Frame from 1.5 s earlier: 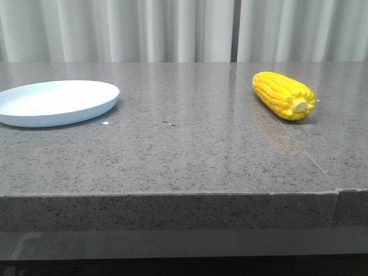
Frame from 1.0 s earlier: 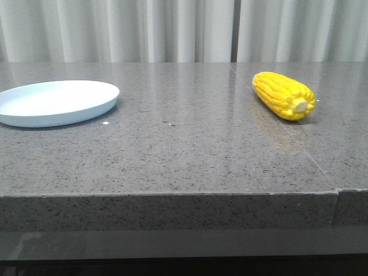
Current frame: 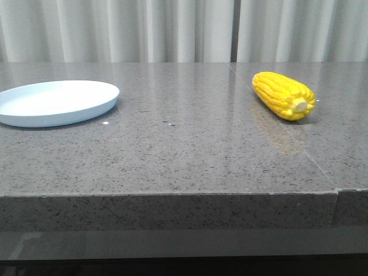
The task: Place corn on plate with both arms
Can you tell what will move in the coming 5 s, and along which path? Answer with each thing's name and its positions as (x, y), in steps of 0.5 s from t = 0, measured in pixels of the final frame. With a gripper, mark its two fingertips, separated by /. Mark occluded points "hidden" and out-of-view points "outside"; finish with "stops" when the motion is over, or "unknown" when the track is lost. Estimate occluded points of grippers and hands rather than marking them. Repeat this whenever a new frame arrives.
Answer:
light blue plate: (54, 103) (54, 103) (54, 103) (54, 103) (54, 103) (54, 103) (58, 104) (64, 105) (76, 91) (129, 67) (139, 98)
robot's left gripper: outside outside outside outside outside outside outside/(12, 93) outside/(11, 104) (17, 71)/(18, 71) (79, 58)/(80, 57) (80, 84)/(96, 80)

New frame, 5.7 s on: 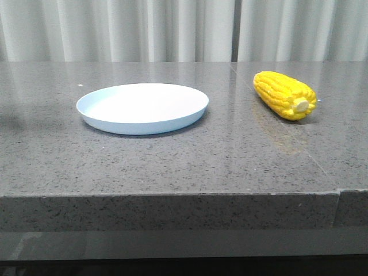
yellow corn cob: (284, 96) (284, 96) (284, 96) (284, 96) (284, 96) (284, 96) (286, 94) (254, 76) (181, 44) (152, 88) (151, 98)
robot's right gripper: outside outside outside outside outside (308, 32)/(353, 42) (261, 84)/(297, 91) (262, 68)/(286, 74) (158, 30)/(184, 45) (136, 83)/(160, 96) (137, 61)/(175, 82)

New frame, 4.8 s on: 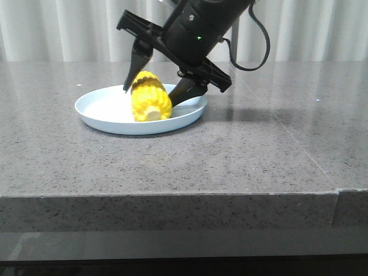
robot's right gripper: (132, 84)/(163, 101) (171, 22)/(209, 42) (226, 9)/(226, 9) outside outside outside stops

